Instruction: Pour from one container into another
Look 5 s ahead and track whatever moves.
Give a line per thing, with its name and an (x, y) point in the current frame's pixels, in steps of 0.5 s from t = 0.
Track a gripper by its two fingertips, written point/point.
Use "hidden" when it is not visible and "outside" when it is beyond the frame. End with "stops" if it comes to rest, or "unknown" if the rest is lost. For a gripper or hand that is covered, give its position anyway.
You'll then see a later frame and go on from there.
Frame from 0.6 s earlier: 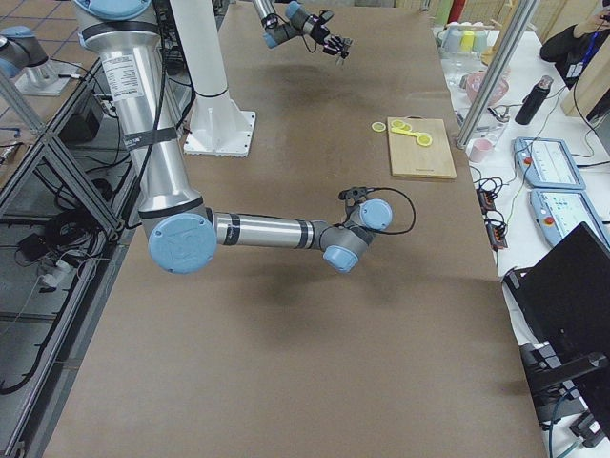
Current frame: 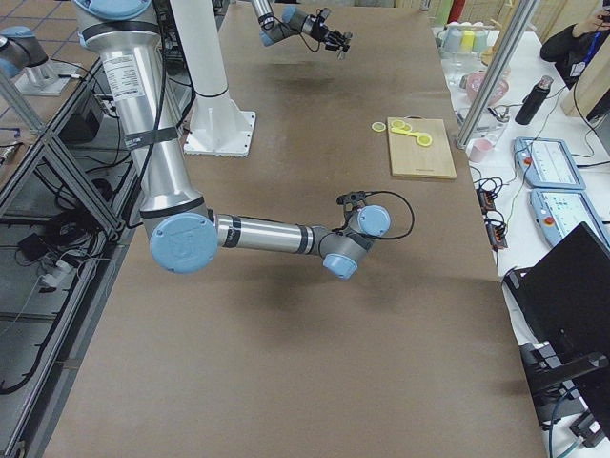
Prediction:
metal jigger: (344, 46) (341, 47) (338, 49) (336, 50) (332, 53) stops
robot's left gripper: (348, 48)/(347, 51) (344, 46)/(344, 48) (342, 46)/(342, 48) (339, 51)/(339, 53) (336, 55)/(336, 58) (334, 51)/(334, 59) (331, 43)/(331, 53) (330, 39)/(330, 48) (328, 34)/(327, 43) (320, 42)/(318, 53) (321, 55)/(319, 63)
robot's right gripper: (342, 232)/(355, 229) (341, 237)/(354, 233) (340, 238)/(353, 234) (340, 238)/(353, 235) (338, 239)/(354, 235) (334, 238)/(356, 233) (334, 229)/(358, 224) (346, 207)/(371, 204) (375, 193)/(402, 194) (398, 205)/(423, 216) (413, 235)/(435, 253)

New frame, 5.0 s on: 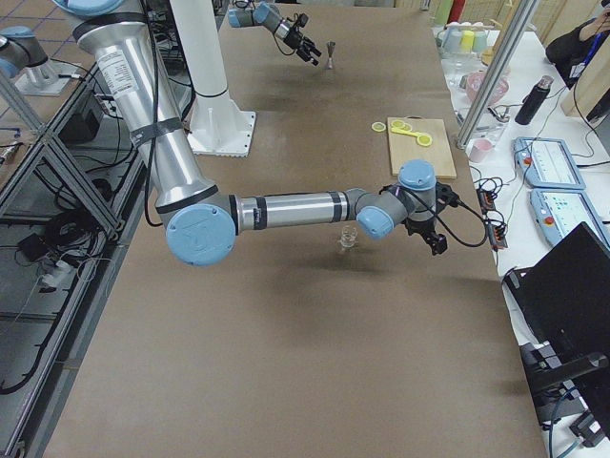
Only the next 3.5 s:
robot's left gripper: (321, 55)/(318, 64) (341, 46)/(341, 52) (348, 29)/(355, 34) (344, 15)/(353, 21) outside/(340, 4) outside outside outside
robot's right gripper: (413, 235)/(435, 253) (398, 252)/(414, 277) (382, 281)/(391, 311) (362, 284)/(362, 318) (343, 284)/(340, 318) (347, 285)/(346, 319) stops

